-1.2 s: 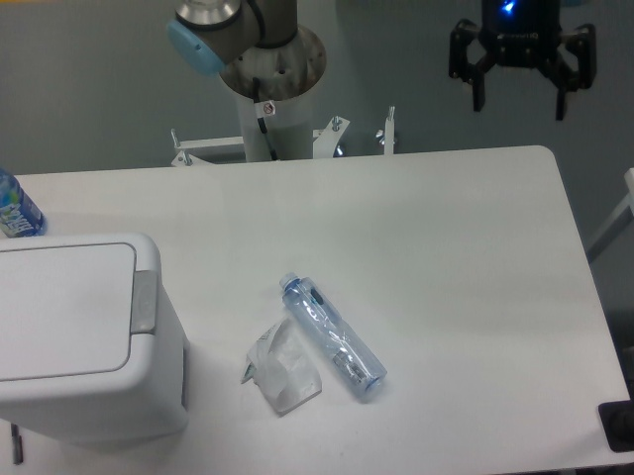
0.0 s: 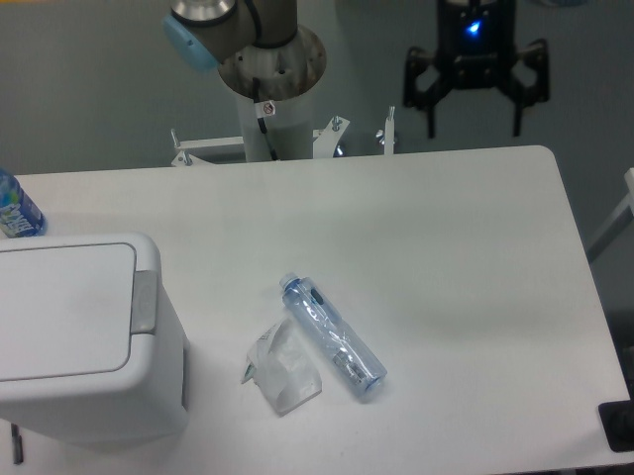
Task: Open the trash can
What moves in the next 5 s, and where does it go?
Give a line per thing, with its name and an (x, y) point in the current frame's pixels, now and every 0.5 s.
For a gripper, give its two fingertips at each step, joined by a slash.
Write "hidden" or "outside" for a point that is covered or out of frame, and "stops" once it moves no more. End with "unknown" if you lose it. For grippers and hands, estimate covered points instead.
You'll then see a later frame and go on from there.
gripper: (514, 130)/(437, 132) (422, 169)/(346, 170) (320, 229)/(246, 226) (268, 280)/(194, 278) (238, 296)/(164, 292) (224, 303)/(149, 298) (223, 303)/(148, 298) (222, 305)/(148, 300) stops

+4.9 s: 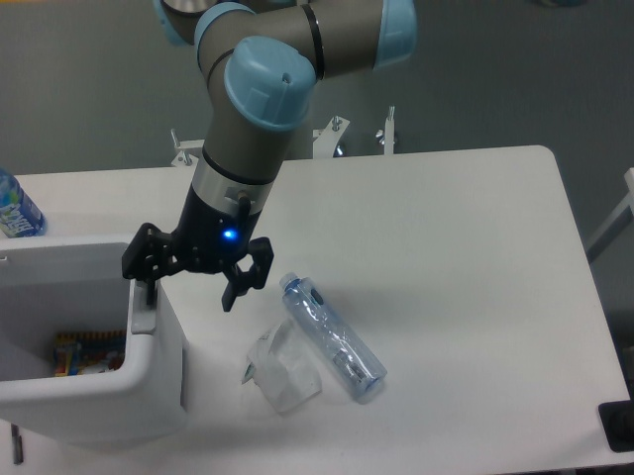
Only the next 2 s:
gripper: (222, 308)/(149, 304) (221, 306)/(146, 301) (298, 280)/(215, 281) (422, 238)/(342, 256) unknown

